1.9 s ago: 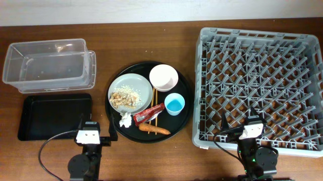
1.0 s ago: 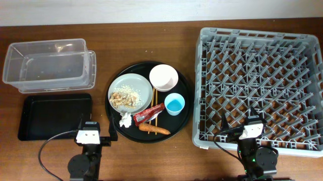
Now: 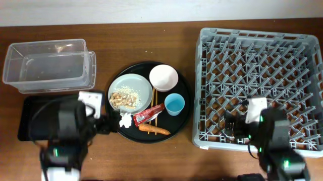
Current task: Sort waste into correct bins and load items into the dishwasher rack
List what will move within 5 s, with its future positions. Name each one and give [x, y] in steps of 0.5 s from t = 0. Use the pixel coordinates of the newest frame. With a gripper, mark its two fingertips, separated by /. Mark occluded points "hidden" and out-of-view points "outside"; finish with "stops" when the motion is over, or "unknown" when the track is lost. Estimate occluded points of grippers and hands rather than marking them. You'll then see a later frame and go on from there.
crumpled white tissue: [125, 120] [125, 120] [125, 121] hidden hidden hidden hidden hidden [89, 64] stops
clear plastic bin: [49, 66] [49, 66] [49, 66] [49, 66] [49, 66] [50, 66] [64, 66] stops
robot's left gripper: [92, 108]/[119, 111] [116, 120]/[137, 121] [122, 123]/[130, 123] [114, 93]/[118, 93] [70, 60]/[84, 58] [82, 66]/[82, 66] [93, 60]/[99, 59] [147, 109]/[161, 118] [144, 109]/[160, 115] [148, 119]/[150, 120] [128, 87]/[128, 87]

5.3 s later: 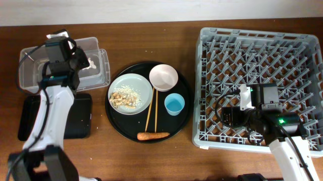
blue cup: [175, 104] [177, 98] [179, 92] [181, 86] [191, 88] [226, 90] [261, 101] [280, 118] hidden [284, 121] [284, 121]
pink bowl: [164, 78] [164, 78] [164, 78] [164, 78] [164, 78] [164, 78] [164, 78] [164, 78] [163, 78] [173, 70] [252, 58]
wooden chopstick: [156, 112] [156, 112] [156, 112] [156, 112] [156, 112] [156, 112] [156, 112] [156, 112] [156, 112] [158, 109] [160, 106]
robot's left gripper: [74, 53]/[74, 53] [147, 88]/[159, 91] [161, 105]/[161, 105] [177, 84]/[177, 84] [188, 88]/[188, 88] [130, 86]/[148, 85] [88, 91]/[114, 87] stops
robot's right gripper: [222, 116]/[247, 114] [222, 116]/[247, 114] [224, 113]/[249, 113] [189, 104]/[194, 85] [190, 99]/[193, 86] [202, 97]/[210, 92] [285, 110]/[296, 119] [268, 101]/[286, 119] [162, 73]/[180, 67] [174, 79]/[174, 79] [283, 44]/[283, 44]

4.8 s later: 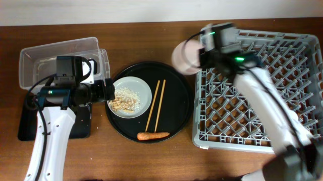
pink bowl: [188, 57] [310, 60] [283, 69] hidden [277, 71] stops
wooden chopstick: [160, 106] [160, 106] [160, 106] [160, 106] [169, 103] [191, 96] [208, 92] [204, 99] [201, 103] stops
wooden chopstick: [152, 106] [152, 106] [152, 106] [152, 106] [152, 106] [150, 105] [148, 105] [148, 105] [151, 106] [157, 109] [163, 112]
robot's left gripper: [88, 93]/[114, 89] [88, 93]/[114, 89] [88, 93]/[114, 89] [70, 101]/[96, 91] [66, 104]/[91, 92] [66, 104]/[91, 92] [66, 104]/[91, 92] [66, 104]/[91, 92] [140, 114]/[157, 129] [144, 119]/[158, 135] [147, 131]/[151, 135]
robot's right gripper: [205, 53]/[205, 53] [320, 66]/[320, 66] [272, 76]/[282, 76] [167, 89]/[187, 88] [160, 107]/[170, 107] [160, 103]/[160, 103] [228, 82]/[228, 82] [203, 100]/[209, 101] [254, 90]/[273, 100] stops

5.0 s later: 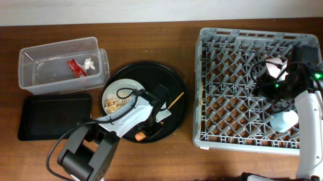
blue cup: [284, 121] [284, 121] [284, 121] [284, 121] [284, 121] [284, 121] [284, 121] [284, 121] [287, 121] [299, 120] [310, 119]
pink bowl: [277, 71] [277, 71] [277, 71] [277, 71] [277, 71] [277, 71] [277, 71] [277, 71] [279, 71] [288, 70] [298, 69]
wooden chopstick: [201, 103] [201, 103] [201, 103] [201, 103] [201, 103] [201, 103] [201, 103] [201, 103] [205, 104] [218, 105] [230, 107]
wooden chopstick: [163, 112] [161, 112] [161, 112] [161, 112] [161, 112] [166, 118] [181, 112] [197, 107] [210, 105] [221, 107] [232, 108]
carrot: [149, 131] [134, 111] [41, 111] [52, 119] [52, 119] [52, 119] hidden hidden hidden hidden hidden
pale grey plate: [125, 100] [125, 100] [125, 100] [125, 100] [125, 100] [125, 100] [125, 100] [125, 100] [125, 100] [125, 100] [131, 103]
rice and food scraps: [120, 104] hidden [120, 104] [120, 104] [120, 104] [120, 104] [120, 104] [120, 104] [120, 104] [120, 104] [127, 107]
round black tray: [144, 102] [144, 102] [144, 102] [144, 102] [144, 102] [144, 102] [145, 102] [145, 102] [145, 103] [145, 103] [152, 104]
grey dishwasher rack: [259, 91] [259, 91] [259, 91] [259, 91] [259, 91] [259, 91] [259, 91] [259, 91] [262, 91] [272, 91] [281, 91]
robot's left gripper: [147, 131]/[151, 135] [137, 108]/[141, 111] [38, 112]/[42, 109] [48, 118]/[59, 106] [69, 114]/[87, 104] [69, 114]/[87, 104] [69, 114]/[87, 104] [78, 110]/[97, 102] [84, 109]/[103, 101] stops
robot's right gripper: [254, 91]/[273, 101] [254, 91]/[273, 101] [254, 91]/[273, 101] [243, 89]/[265, 99] [153, 111]/[171, 112] [167, 114]/[174, 114] [176, 98]/[176, 98] [209, 93]/[210, 93] [190, 86]/[190, 86] [217, 83]/[218, 83] [175, 104]/[176, 104]

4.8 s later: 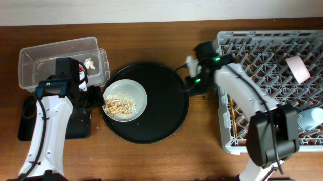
pale grey plate: [125, 100] [141, 106] [147, 108] [149, 109] [147, 107] [119, 99] [87, 101] [80, 102] [82, 99] [80, 97] [132, 88]
rice and food scraps: [120, 104] [137, 111] [143, 113] [145, 114] [142, 112] [114, 103] [84, 107] [77, 113] [79, 115] stops
round black tray: [145, 103] [162, 107] [167, 108] [168, 108] [167, 108] stops
robot's left gripper: [84, 109]/[103, 101] [84, 109]/[103, 101] [102, 95]/[125, 89] [165, 107]/[181, 111] [170, 110]/[170, 110] [156, 103]/[156, 103] [99, 93]/[99, 93] [104, 94]/[104, 94] [83, 87]/[83, 87] [77, 85]/[77, 85] [119, 85]/[119, 85]
robot's right gripper: [190, 91]/[191, 91] [194, 114]/[195, 114] [213, 90]/[226, 90] [248, 92]/[262, 98] [248, 94]/[261, 99] stops

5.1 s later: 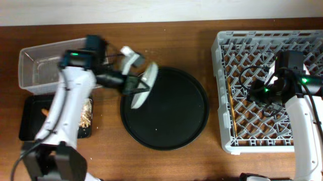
pale grey plate: [145, 85] [158, 95] [169, 101] [171, 102] [177, 86] [250, 74] stops
robot's left gripper: [149, 88]/[149, 88] [164, 103]/[171, 109] [84, 85]/[108, 85] [82, 85]/[110, 85] [82, 85]/[110, 85] [82, 86]/[110, 86] [81, 82]/[110, 82] [81, 116]/[109, 115] [83, 126]/[111, 124] [83, 126]/[111, 125] [77, 115]/[107, 114]
robot's right gripper: [248, 96]/[261, 101] [243, 93]/[258, 98] [178, 104]/[188, 103] [187, 98]/[197, 96] [202, 80]/[202, 80] [276, 71]/[276, 71] [252, 72]/[269, 75] [249, 112]/[278, 115] [232, 119]/[262, 112] [217, 115]/[243, 107] [217, 115]/[243, 107]

